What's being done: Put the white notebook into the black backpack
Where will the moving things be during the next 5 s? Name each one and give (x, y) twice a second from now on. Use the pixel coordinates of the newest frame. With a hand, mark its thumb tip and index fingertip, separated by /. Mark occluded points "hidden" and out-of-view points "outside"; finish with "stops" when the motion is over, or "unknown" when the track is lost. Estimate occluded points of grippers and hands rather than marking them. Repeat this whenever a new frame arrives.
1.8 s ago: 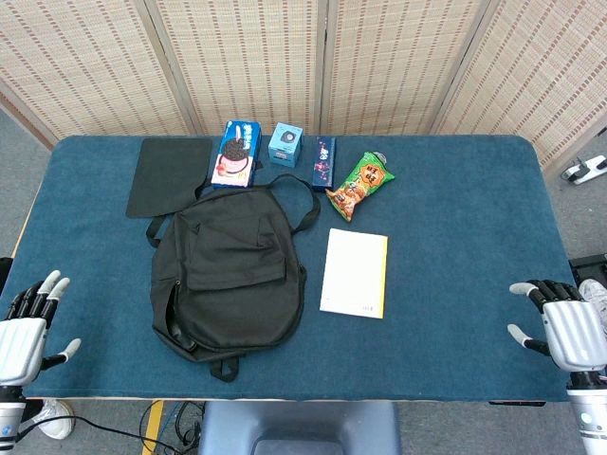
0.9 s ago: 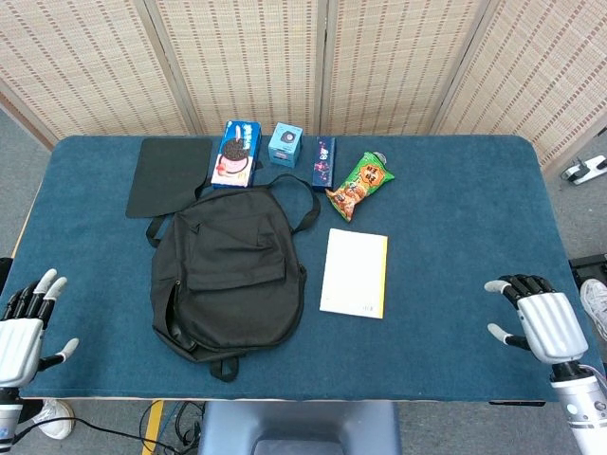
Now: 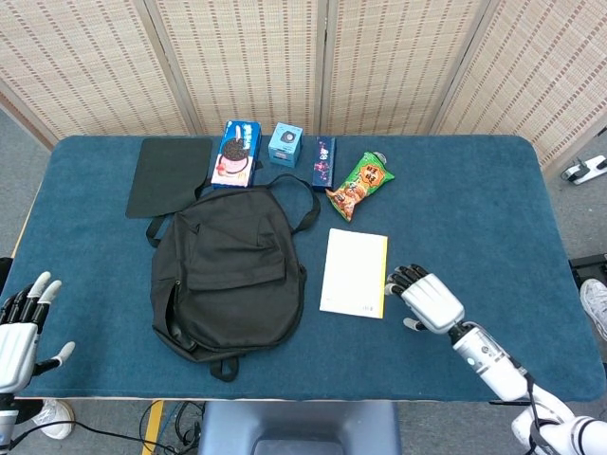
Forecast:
white notebook: (354, 273) (354, 273) (354, 273) (354, 273) (350, 268) (342, 259) (339, 253) (339, 251) (343, 250) (357, 245) (382, 223)
left robot hand: (72, 344)/(60, 282) (73, 345)/(61, 282) (72, 346)/(60, 283) (72, 346)/(60, 284) (71, 346)/(59, 284) (69, 346)/(56, 284) (70, 345)/(56, 282) (73, 341)/(61, 279) (85, 329)/(78, 267) (115, 315)/(118, 255) (163, 322)/(187, 271)
right robot hand: (405, 321)/(386, 290) (391, 318)/(373, 289) (388, 316)/(370, 287) (385, 313)/(366, 285) (376, 307)/(359, 283) (363, 295)/(348, 275) (356, 288)/(340, 266) (353, 284)/(339, 261) (360, 279)/(348, 258) (377, 268)/(367, 250) (405, 250)/(394, 229)

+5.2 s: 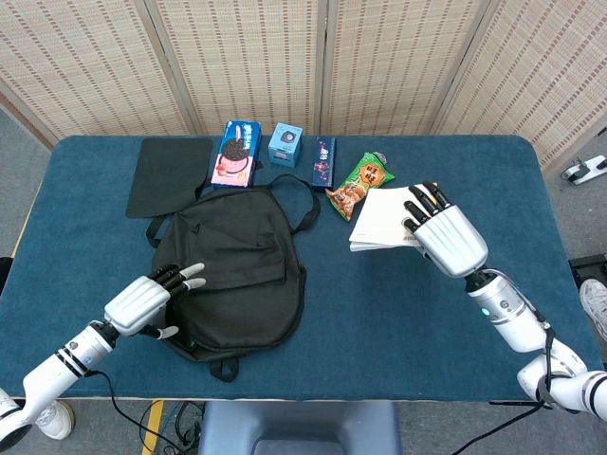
white notebook: (392, 217) (396, 219) (395, 224) (397, 224) (397, 222) (387, 227) (345, 262) (294, 299) (252, 323) (240, 322) (236, 311)
left robot hand: (176, 330)/(204, 282) (188, 341)/(218, 294) (196, 337)/(226, 296) (205, 331)/(227, 294) (211, 315)/(218, 299) (206, 290)/(208, 280) (197, 251)/(197, 238) (191, 234)/(191, 220) (189, 231)/(187, 217) (186, 232)/(183, 218) (183, 233)/(179, 219)
right robot hand: (415, 246)/(405, 224) (420, 248)/(411, 226) (419, 252)/(410, 228) (421, 253)/(412, 229) (422, 253)/(413, 229) (417, 261)/(408, 238) (388, 296)/(378, 276) (342, 327)/(327, 310) (288, 341)/(270, 324) (267, 335)/(247, 319) (262, 323)/(242, 308)

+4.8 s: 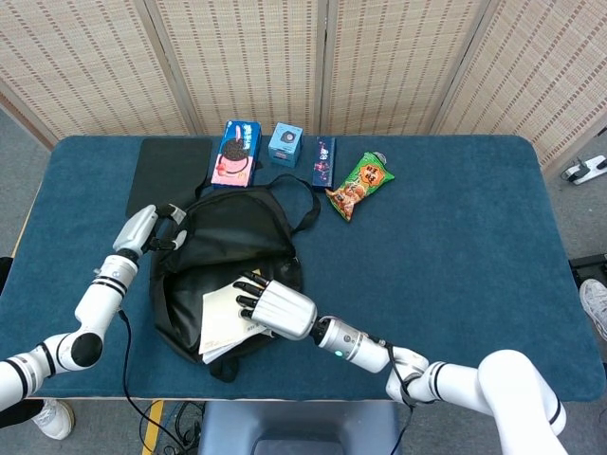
white notebook: (236, 316) (236, 305) (234, 294) (227, 291) (224, 289) (225, 289) (229, 291) (231, 293) hidden hidden hidden
left robot hand: (184, 233)/(181, 219) (180, 234)/(177, 220) (178, 234)/(174, 221) (181, 236)/(177, 223) (179, 237)/(175, 224) (176, 238)/(170, 224) (175, 245)/(169, 232) (177, 263)/(178, 249) (168, 271)/(169, 242) (136, 279)/(132, 238) (101, 286)/(89, 243)
right robot hand: (261, 329)/(241, 314) (263, 315)/(244, 298) (262, 304)/(245, 286) (252, 301)/(234, 282) (247, 301)/(215, 269) (252, 303)/(212, 262) (285, 300)/(247, 260) (348, 291)/(311, 242) (396, 284)/(370, 227) (448, 285)/(433, 231) (487, 292)/(478, 249)

